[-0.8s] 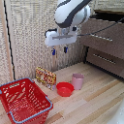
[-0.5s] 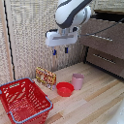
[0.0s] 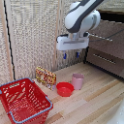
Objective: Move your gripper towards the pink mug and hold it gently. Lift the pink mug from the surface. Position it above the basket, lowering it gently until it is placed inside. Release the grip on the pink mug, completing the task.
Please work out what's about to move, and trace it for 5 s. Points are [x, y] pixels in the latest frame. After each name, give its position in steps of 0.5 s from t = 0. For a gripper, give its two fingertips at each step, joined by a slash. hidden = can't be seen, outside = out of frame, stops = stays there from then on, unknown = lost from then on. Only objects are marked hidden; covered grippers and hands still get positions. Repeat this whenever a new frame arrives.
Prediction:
pink mug: [78, 81] [78, 81] [78, 81] [78, 81] [78, 81] [79, 81] [79, 73] [78, 61] [68, 53] [58, 47] [48, 45]
gripper: [77, 56]/[66, 58] [87, 63]/[76, 64] [93, 72]/[81, 72] [93, 80]/[82, 80] [92, 81]/[82, 81] [88, 80]/[86, 79] [88, 72]/[87, 72] [86, 59]/[85, 59] [77, 51]/[76, 51] [65, 47]/[64, 47] [56, 39]/[56, 39]

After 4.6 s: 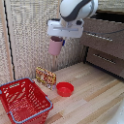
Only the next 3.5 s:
pink mug: [55, 46] [46, 44] [36, 43] [26, 49] [19, 70] [20, 90] [24, 100] [27, 104]
gripper: [63, 45]/[62, 45] [54, 38]/[54, 38] [44, 35]/[44, 35] [34, 43]/[34, 43] [26, 63]/[25, 63] [25, 84]/[24, 85] [31, 94]/[30, 94] [31, 95]/[28, 96]

